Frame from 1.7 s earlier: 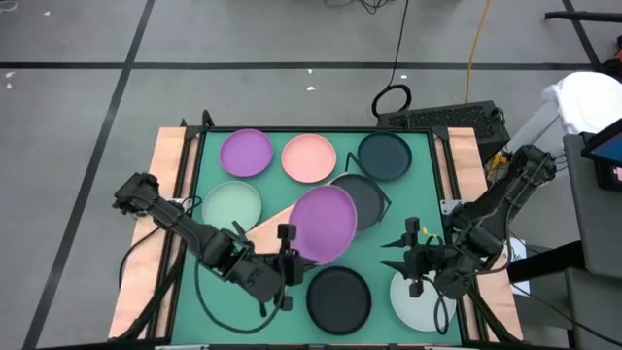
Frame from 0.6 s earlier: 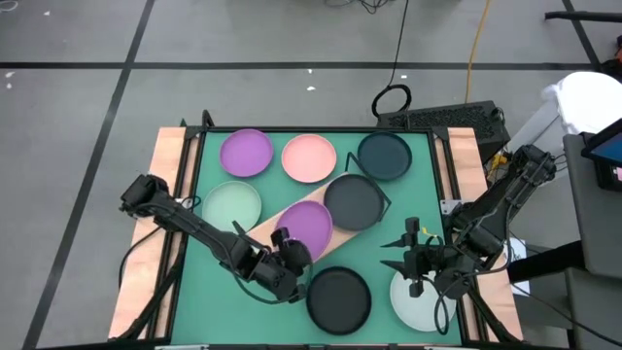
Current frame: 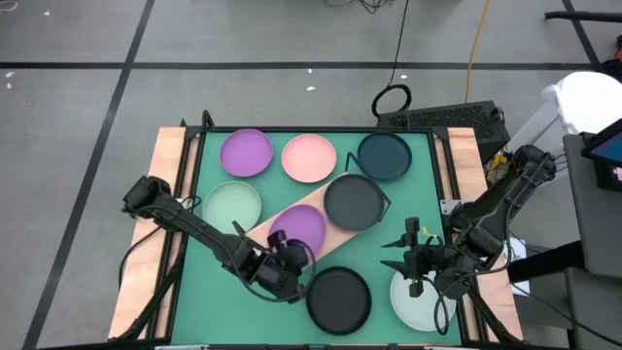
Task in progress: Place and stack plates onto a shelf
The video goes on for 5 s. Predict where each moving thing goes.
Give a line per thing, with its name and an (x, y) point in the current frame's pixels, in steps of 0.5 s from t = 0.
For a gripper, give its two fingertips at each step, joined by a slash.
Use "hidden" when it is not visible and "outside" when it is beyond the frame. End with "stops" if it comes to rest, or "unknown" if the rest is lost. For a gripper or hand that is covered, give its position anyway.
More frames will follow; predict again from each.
robot's left gripper: (306, 262)/(306, 262) (304, 259)/(305, 261) (308, 263)/(308, 264) (308, 263)/(308, 264) (306, 265)/(306, 267) (302, 265)/(303, 266) (302, 262)/(305, 270) (307, 255)/(310, 263) (306, 255)/(308, 264) (305, 261)/(306, 271) (297, 239)/(298, 250)
robot's right gripper: (381, 260)/(380, 247) (381, 260)/(380, 247) (381, 261)/(380, 247) (381, 261)/(380, 247) (381, 261)/(380, 247) (381, 261)/(380, 248) (380, 261)/(380, 247) (361, 246)/(361, 234) (360, 241)/(360, 240) (386, 231)/(386, 231) (401, 212)/(401, 212)

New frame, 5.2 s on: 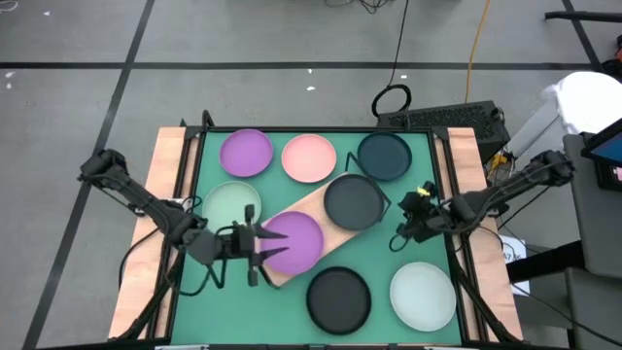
robot's left gripper: (288, 238)/(288, 248) (286, 241)/(287, 251) (286, 243)/(286, 253) (285, 244)/(285, 254) (286, 238)/(287, 248) (282, 223)/(285, 232) (282, 218)/(285, 227) (279, 217)/(282, 226) (265, 210)/(269, 218) (243, 197)/(247, 204) (220, 202)/(225, 209)
robot's right gripper: (398, 203)/(398, 203) (390, 190)/(390, 190) (382, 191)/(382, 191) (379, 193)/(379, 193) (378, 197)/(378, 197) (378, 196)/(378, 196) (386, 191)/(386, 191) (390, 183)/(390, 183) (395, 176)/(395, 176) (401, 164)/(401, 164) (403, 164)/(403, 164)

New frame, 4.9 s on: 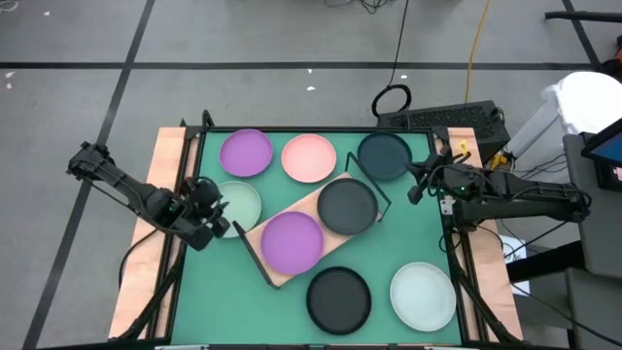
light green plate: (231, 208) (231, 208) (231, 208) (231, 208) (223, 202) (213, 193) (224, 182) (238, 176) (258, 181) (278, 201) (289, 219)
robot's left gripper: (223, 198)/(228, 204) (211, 223)/(214, 230) (219, 233)/(220, 242) (216, 230)/(217, 242) (216, 232)/(216, 233) (214, 221)/(214, 222) (219, 212)/(219, 212) (230, 207)/(230, 208) (247, 213)/(247, 213) (254, 229)/(254, 230) (259, 240)/(258, 240)
robot's right gripper: (403, 163)/(403, 163) (402, 163)/(402, 163) (402, 163)/(402, 163) (402, 163)/(402, 163) (402, 163)/(402, 163) (400, 166)/(400, 166) (394, 164)/(394, 164) (380, 165)/(380, 165) (352, 167)/(353, 164) (334, 201)/(330, 185) (335, 209)/(326, 194)

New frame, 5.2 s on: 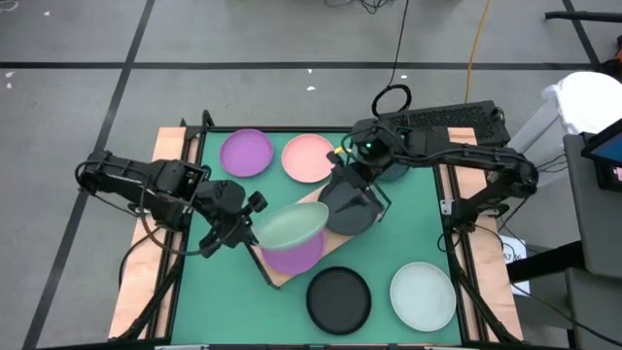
light green plate: (290, 226) (294, 224) (298, 227) (300, 213) (308, 189) (316, 195) (322, 196) (326, 194) (335, 197) (340, 199) (343, 199)
robot's left gripper: (258, 242)/(257, 243) (261, 241)/(261, 241) (264, 239)/(264, 240) (293, 213)/(285, 228) (287, 190)/(281, 214) (287, 184)/(286, 207) (265, 172)/(268, 194) stops
robot's right gripper: (334, 213)/(323, 199) (337, 222)/(327, 214) (335, 224)/(333, 223) (334, 222)/(334, 222) (333, 212)/(333, 211) (337, 220)/(337, 220) (339, 222)/(339, 222) (340, 220)/(340, 220) (347, 224)/(347, 224) (353, 225)/(353, 224) (356, 225)/(356, 225)

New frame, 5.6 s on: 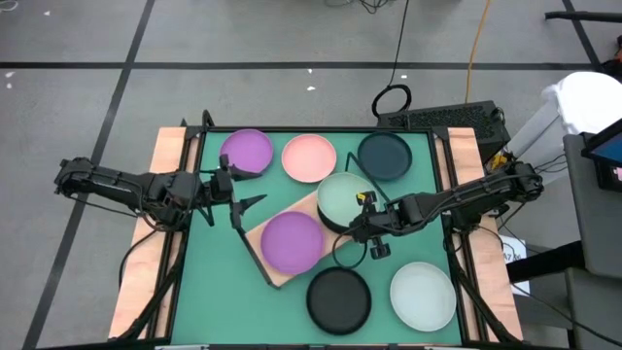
robot's right gripper: (357, 225)/(357, 225) (359, 228)/(359, 228) (362, 229)/(362, 228) (357, 232)/(355, 228) (353, 225)/(352, 218) (345, 218)/(344, 218) (338, 220)/(338, 220) (333, 226)/(333, 226) (330, 226)/(330, 226) (337, 227)/(337, 227) (353, 219)/(353, 219)

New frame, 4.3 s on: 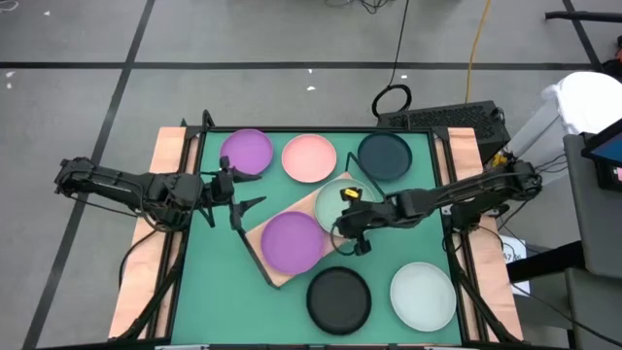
robot's left gripper: (262, 178)/(266, 197) (259, 174)/(265, 192) (259, 174)/(265, 192) (258, 176)/(264, 194) (249, 168)/(258, 184) (250, 156)/(260, 171) (250, 156)/(261, 170) (255, 159)/(265, 174) (263, 160)/(272, 175) stops
robot's right gripper: (333, 224)/(333, 224) (346, 225)/(346, 225) (357, 218)/(357, 218) (362, 204)/(362, 204) (362, 204)/(362, 204) (372, 211)/(372, 211) (392, 198)/(392, 198) (400, 191)/(400, 191) (405, 179)/(405, 179) (395, 181)/(395, 181) (391, 173)/(391, 173)

